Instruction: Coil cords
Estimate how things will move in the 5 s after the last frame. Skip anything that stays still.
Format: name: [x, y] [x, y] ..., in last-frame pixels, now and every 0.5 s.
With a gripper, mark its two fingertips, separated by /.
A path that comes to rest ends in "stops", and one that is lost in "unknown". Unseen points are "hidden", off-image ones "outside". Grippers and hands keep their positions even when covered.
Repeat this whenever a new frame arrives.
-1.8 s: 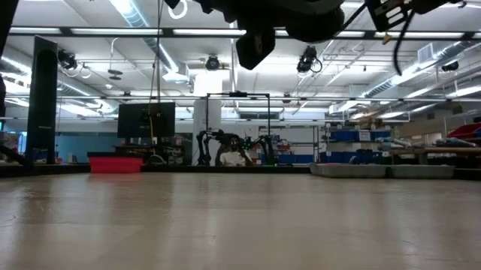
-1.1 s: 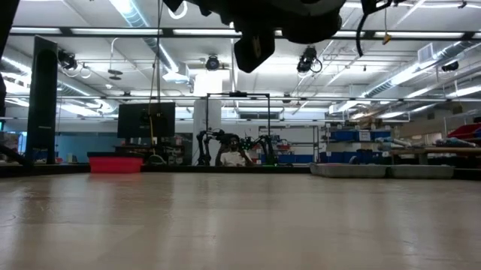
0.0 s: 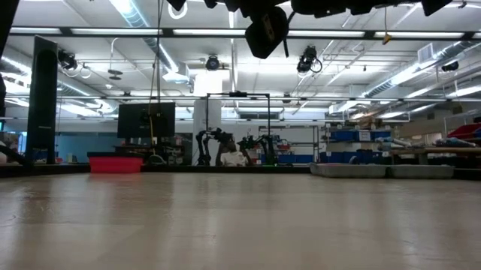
black cord: [292, 16] [286, 26] [294, 18] [302, 11] [304, 4] [283, 1] [280, 1] hidden [385, 5] [362, 5] [345, 6]
robot's right gripper: outside outside outside outside outside outside [324, 27]/[321, 29] [346, 1]/[342, 3] outside outside outside

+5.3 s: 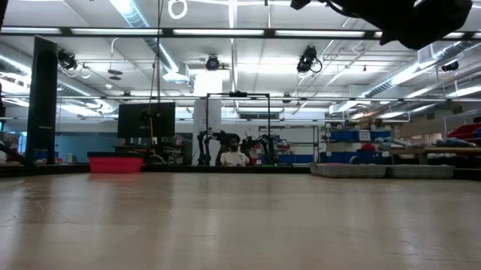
black cord: [342, 6] [344, 4] [337, 5] [315, 9] [328, 8] [365, 3] [376, 9] [367, 34] [358, 59] [355, 57] [360, 51]
robot's right gripper: outside outside outside outside outside [347, 17]/[347, 17] outside outside outside [358, 51]/[350, 58] [365, 57]/[351, 69]

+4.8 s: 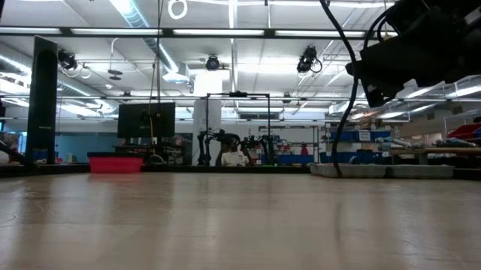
black cord: [355, 52] [367, 49] [367, 46] [380, 41] [356, 25] [338, 13] [322, 11] [324, 17] [344, 10] [358, 5] [343, 5]
robot's right gripper: [359, 58]/[347, 70] [364, 58]/[350, 70] [355, 66]/[353, 68] [390, 42]/[389, 43] outside outside outside outside outside outside outside

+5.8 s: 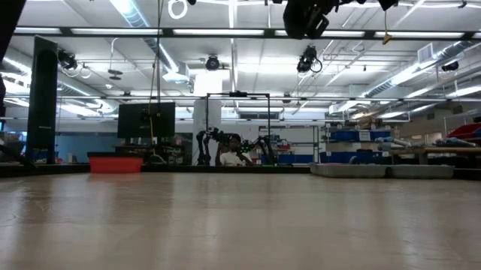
black cord: [319, 5] [306, 5] [292, 5] [298, 5] [307, 5] [312, 8] [329, 13] [357, 21] [387, 31] [402, 42] [405, 48]
robot's left gripper: outside outside [345, 29]/[345, 29] outside outside outside outside outside outside outside outside
robot's right gripper: outside outside outside/[306, 6] [300, 22]/[298, 27] [306, 11]/[303, 18] [312, 19]/[310, 26] [350, 19]/[349, 22] [383, 43]/[382, 44] [401, 87]/[393, 94] [413, 76]/[396, 89] [420, 108]/[403, 117]

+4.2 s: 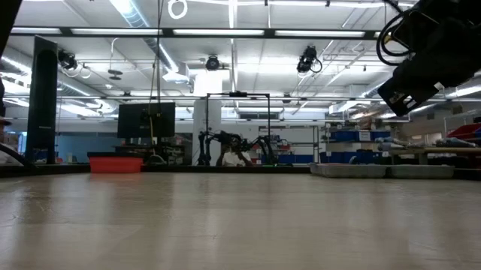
black cord: [395, 35] [406, 46] [404, 49] [406, 49] hidden hidden hidden hidden hidden hidden hidden
robot's left gripper: outside outside outside outside outside outside [354, 6]/[354, 5] outside outside outside outside
robot's right gripper: [400, 74]/[387, 86] [420, 87]/[403, 98] [419, 118]/[402, 125] [417, 127]/[415, 128] [468, 111]/[467, 111] outside outside outside outside outside outside

